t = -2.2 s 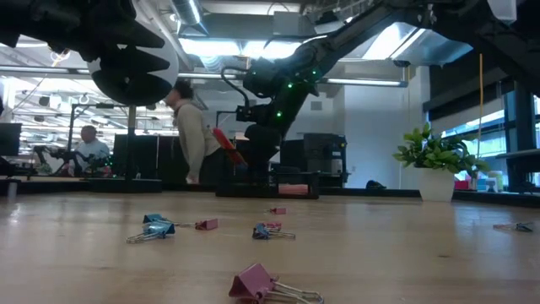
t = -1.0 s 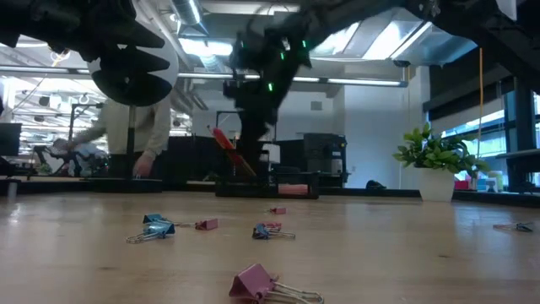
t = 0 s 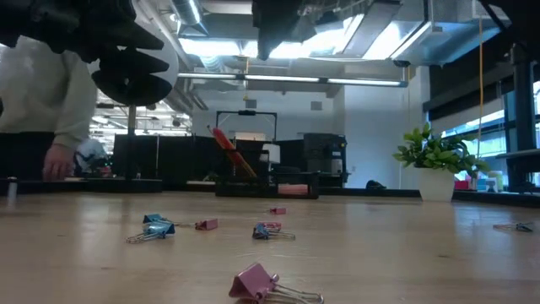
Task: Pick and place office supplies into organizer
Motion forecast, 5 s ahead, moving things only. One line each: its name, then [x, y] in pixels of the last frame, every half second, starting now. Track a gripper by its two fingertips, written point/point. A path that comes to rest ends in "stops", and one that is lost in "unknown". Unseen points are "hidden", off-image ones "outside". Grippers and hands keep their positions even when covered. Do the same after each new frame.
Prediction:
robot's left gripper: [168, 67]/[164, 48] [155, 86]/[148, 69] [155, 86]/[148, 69] [156, 84]/[149, 66] [155, 85]/[148, 67] [155, 85]/[148, 67] [155, 85]/[148, 67] [154, 87]/[148, 70] stops
robot's right gripper: [263, 47]/[261, 58] [273, 82]/[280, 88] [287, 126]/[293, 129] [277, 134]/[290, 141] [269, 130]/[283, 138] [261, 127]/[286, 141] [258, 152]/[291, 164] [271, 194]/[296, 199] [259, 190]/[279, 195] [246, 185]/[269, 193] [262, 174]/[286, 180]

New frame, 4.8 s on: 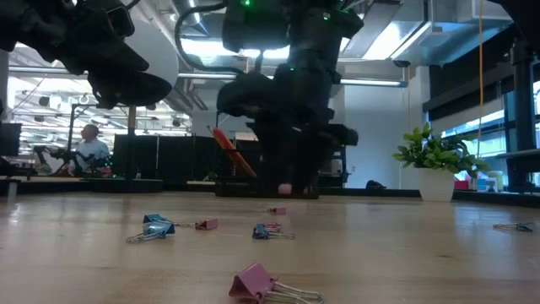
small pink binder clip: [278, 211] [278, 211] [278, 211] [278, 211] [278, 211] [278, 211] [278, 211] [278, 211] [278, 210] [278, 210] [275, 185]
robot's right gripper: [271, 193]/[294, 196] [264, 171]/[289, 176] [256, 207]/[281, 202] [266, 204]/[290, 198] [265, 212]/[290, 205] [265, 223]/[289, 217] [262, 222]/[286, 217] [262, 223]/[287, 218] [268, 221]/[278, 218] [268, 220]/[275, 217] [280, 178]/[284, 177]

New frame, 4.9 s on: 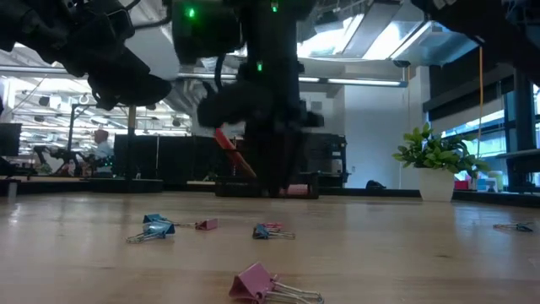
small pink binder clip: [278, 193] [264, 155] hidden hidden hidden hidden hidden hidden hidden hidden hidden
robot's right gripper: [278, 194]/[283, 192] [263, 154]/[267, 154] [241, 152]/[246, 152] [246, 161]/[251, 161] [250, 179]/[255, 178] [246, 178]/[254, 177] [249, 157]/[259, 158] [249, 144]/[262, 147] [196, 107]/[216, 120] [153, 89]/[169, 100] [152, 174]/[171, 176]

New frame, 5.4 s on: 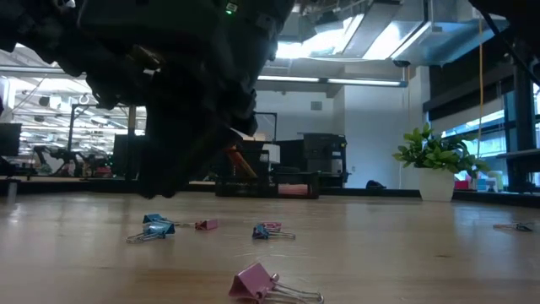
blue binder clip: [156, 220] [156, 220] [156, 220] [156, 220] [156, 220] [157, 220] [160, 220] [169, 216] [197, 197] [223, 159] [240, 133]
robot's right gripper: [144, 193]/[163, 192] [135, 192]/[166, 191] [139, 202]/[172, 199] [140, 201]/[168, 199] [140, 202]/[168, 199] [135, 209]/[164, 207] [145, 234]/[171, 229] [159, 236]/[172, 233] [188, 198]/[195, 197] [223, 117]/[228, 117] [239, 146]/[242, 146]

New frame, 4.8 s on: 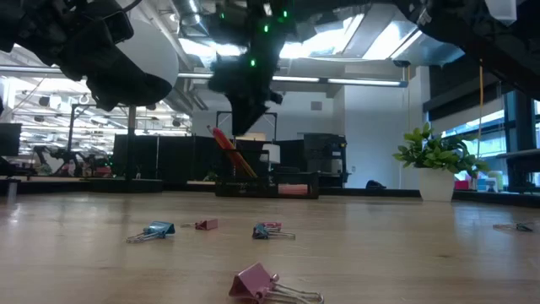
robot's left gripper: [152, 96]/[145, 81] [155, 97]/[150, 82] [156, 97]/[152, 83] [155, 99]/[151, 85] [155, 100]/[152, 86] [155, 100]/[152, 86] [153, 103]/[150, 90] [152, 105]/[149, 92] [152, 106]/[148, 94] [150, 109]/[145, 97] [146, 113]/[142, 101]
robot's right gripper: [236, 135]/[240, 135] [253, 167]/[256, 166] [252, 173]/[255, 173] [251, 173]/[255, 173] [251, 173]/[255, 172] [248, 162]/[252, 161] [229, 122]/[234, 126] [193, 83]/[204, 93] [190, 95]/[212, 111] [168, 168]/[193, 175] [191, 234]/[216, 227]

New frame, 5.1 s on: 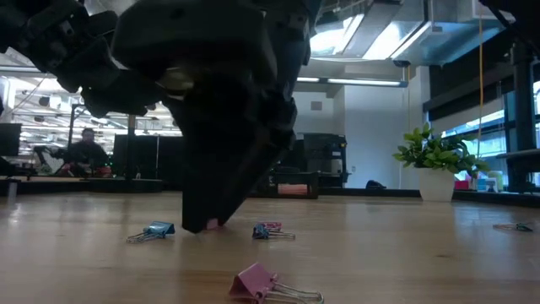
pink binder clip: [206, 225] [210, 199] [214, 174] [220, 147] [233, 133] [247, 144] [254, 151] [251, 159] hidden hidden hidden
robot's right gripper: [194, 236]/[217, 229] [208, 239]/[218, 235] [211, 240]/[219, 237] [225, 143]/[230, 145] [234, 134]/[238, 135] [248, 143]/[251, 143] [250, 145]/[252, 146] [249, 157]/[252, 157] [249, 157]/[252, 157] [248, 157]/[253, 157] [255, 160]/[260, 162]

